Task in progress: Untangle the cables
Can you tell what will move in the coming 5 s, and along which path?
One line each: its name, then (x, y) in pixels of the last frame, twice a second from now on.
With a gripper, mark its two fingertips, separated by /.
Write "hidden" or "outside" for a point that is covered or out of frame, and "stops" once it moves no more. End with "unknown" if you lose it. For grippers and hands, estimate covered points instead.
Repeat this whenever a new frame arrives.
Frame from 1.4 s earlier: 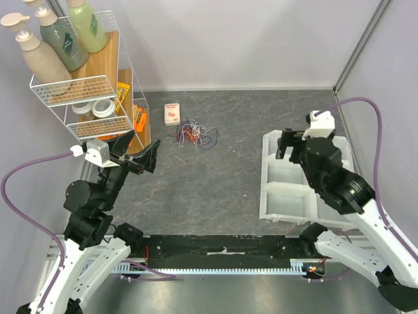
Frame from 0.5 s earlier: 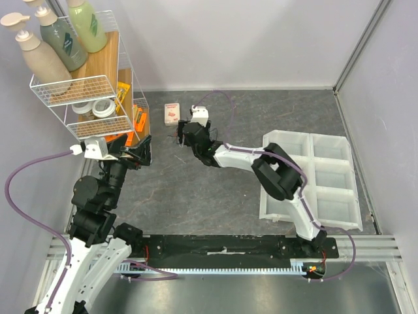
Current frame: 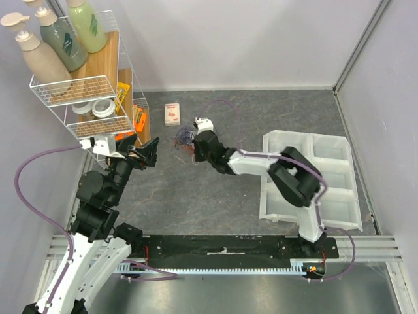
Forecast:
white cable: (198, 147) (202, 163) (206, 179) (208, 183) (208, 183) (209, 182) (220, 162) (222, 135) (219, 144) (214, 163) (218, 176)
white cable: (193, 140) (199, 154) (205, 169) (206, 173) (206, 173) (205, 173) (204, 173) (199, 173) (196, 171) (197, 172) (197, 175)
blue cable: (206, 140) (210, 149) (213, 159) stops
purple cable: (185, 137) (189, 153) (193, 169) (194, 173) (194, 173) (193, 173) (193, 173) (191, 171) (189, 170) (185, 171) (184, 172)
orange cable: (190, 148) (195, 163) (200, 179) (202, 183) (202, 183) (200, 183) (198, 182) (194, 182) stops
robot's left gripper: (139, 133)/(158, 136) (178, 141)/(192, 148) (193, 151)/(202, 154) (215, 172)/(220, 172) (216, 172)/(218, 172) (204, 175)/(204, 175) (203, 178)/(203, 178) (197, 177)/(197, 177) (192, 175)/(192, 175) (186, 155)/(196, 149) (208, 142)/(214, 155)
robot's right gripper: (196, 151)/(196, 151) (211, 189)/(218, 185) (213, 187)/(220, 185) (219, 188)/(231, 187) (216, 189)/(227, 188) (217, 183)/(217, 183) (233, 134)/(233, 134) (241, 108)/(241, 108) (246, 67)/(246, 67) (221, 132)/(221, 132) (229, 144)/(229, 144)

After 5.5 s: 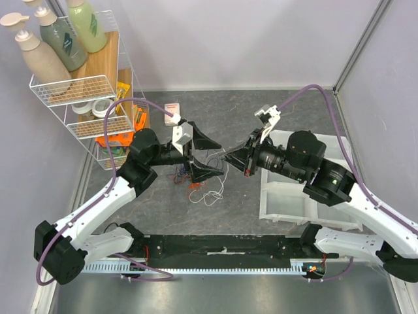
white cable: (212, 183) (210, 187) (211, 185) (211, 179) (210, 175) (226, 164) (248, 147) (286, 105) (295, 93) (302, 87) (295, 122)
robot's left gripper: (222, 148)/(224, 171) (227, 163)/(226, 179) (228, 164)/(228, 164) (227, 158)/(227, 158) (225, 152)/(225, 152) (222, 151)/(223, 152) (217, 147)/(223, 157) (217, 150)/(224, 159) stops
robot's right gripper: (220, 156)/(220, 156) (211, 155)/(211, 155) (221, 159)/(233, 152) (216, 189)/(230, 174) (206, 182)/(214, 174) (220, 172)/(220, 172) (259, 147)/(259, 147) (297, 102)/(297, 102) (302, 94)/(302, 94) (316, 82)/(316, 82) (305, 125)/(305, 125)

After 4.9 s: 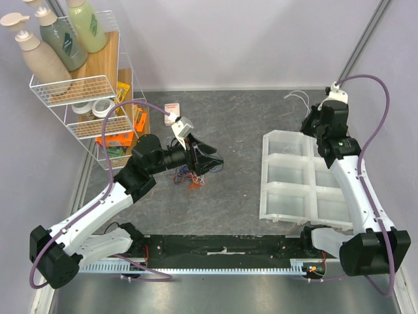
white cable: (296, 120) (289, 134) (284, 141) (283, 145) (283, 147) stops
robot's right gripper: (305, 121)/(305, 121) (293, 142)/(293, 142) (293, 152)/(293, 152) (300, 144)/(300, 144) (303, 142)/(303, 142) (300, 143)/(300, 143) (293, 143)/(301, 137) (297, 143)/(311, 141) (295, 145)/(299, 145) (287, 133)/(298, 134) (294, 149)/(294, 149)

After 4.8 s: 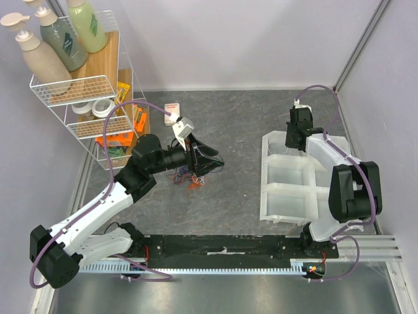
white cable: (197, 175) (197, 175) (197, 175) (197, 175) (197, 175) (197, 175) (213, 166) (220, 161) (223, 161) (226, 161) (235, 161)
blue cable: (213, 162) (213, 162) (213, 162) (213, 162) (211, 161) (212, 161) (235, 135) (249, 120) (246, 119) (243, 123) (268, 118)
purple cable: (184, 172) (184, 172) (184, 172) (184, 172) (184, 172) (184, 172) (196, 166) (198, 166) stops
orange cable: (191, 181) (191, 181) (191, 181) (191, 181) (191, 181) (191, 181) (199, 178) stops
robot's left gripper: (219, 153)/(224, 162) (219, 153)/(224, 162) (210, 146)/(218, 152) (190, 139)/(199, 140) (185, 138)/(194, 139) (187, 138)/(196, 139) (186, 137)/(195, 139) (202, 144)/(215, 149) (219, 156)/(230, 164) (223, 164)/(224, 164) (211, 153)/(211, 153)
robot's right gripper: (293, 144)/(294, 144) (290, 144)/(305, 145) (274, 128)/(293, 129) (212, 157)/(224, 153) (215, 159)/(224, 155) (219, 158)/(219, 158) (239, 128)/(239, 128) (267, 109)/(267, 109) (253, 114)/(253, 114) (252, 116)/(252, 116) (281, 110)/(281, 110)

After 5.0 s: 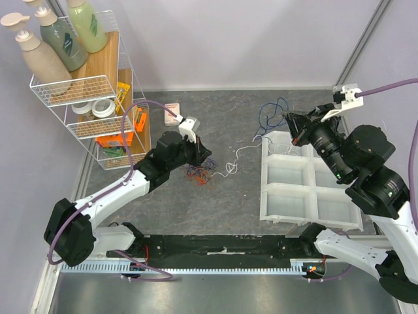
white cable: (236, 161) (231, 164) (226, 164) (214, 157) (208, 153) (210, 154) (210, 154) (211, 154) (213, 155) (215, 156) (210, 155)
blue cable: (272, 117) (256, 122) (246, 127) (274, 134) (294, 140) (302, 145) (314, 142) hidden hidden (329, 153) (329, 153)
robot's left gripper: (211, 152)/(211, 152) (225, 154)/(232, 160) (226, 162)/(226, 162) (201, 143)/(201, 143) (202, 144)/(202, 144) (206, 147)/(206, 147) (206, 146)/(206, 146) (207, 146)/(207, 146) (208, 146)/(208, 146) (213, 149)/(213, 149) (206, 145)/(206, 145)
robot's right gripper: (284, 110)/(284, 110) (265, 113)/(265, 113) (256, 118)/(256, 118) (305, 117)/(305, 117) (305, 140)/(305, 140) (322, 135)/(322, 135) (336, 127)/(336, 127) (339, 148)/(339, 148) (323, 151)/(337, 158) (240, 152)/(251, 145) (218, 165)/(226, 156)

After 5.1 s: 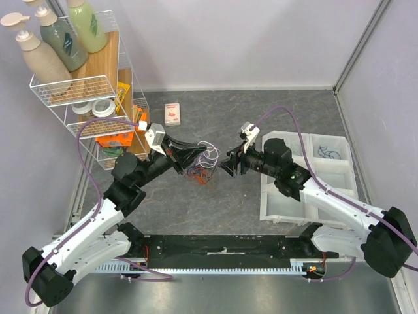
white cable: (208, 155) (211, 155) (211, 150) (213, 146) (219, 147) (224, 145) (235, 162) (282, 163) (290, 157) (299, 138) (296, 127)
robot's left gripper: (206, 146)/(206, 146) (206, 147)/(206, 147) (193, 141)/(193, 141) (179, 134)/(179, 134) (170, 134)/(170, 134) (193, 136)/(193, 136) (223, 154)/(223, 154) (217, 149)/(225, 157) (215, 147)/(224, 154) stops
robot's right gripper: (218, 164)/(226, 154) (221, 155)/(223, 153) (239, 151)/(239, 151) (272, 153)/(272, 153) (305, 157)/(305, 157) (286, 155)/(286, 155) (261, 156)/(261, 156) (303, 136)/(303, 136) (326, 133)/(326, 133) (328, 113)/(328, 113) (342, 98)/(342, 98)

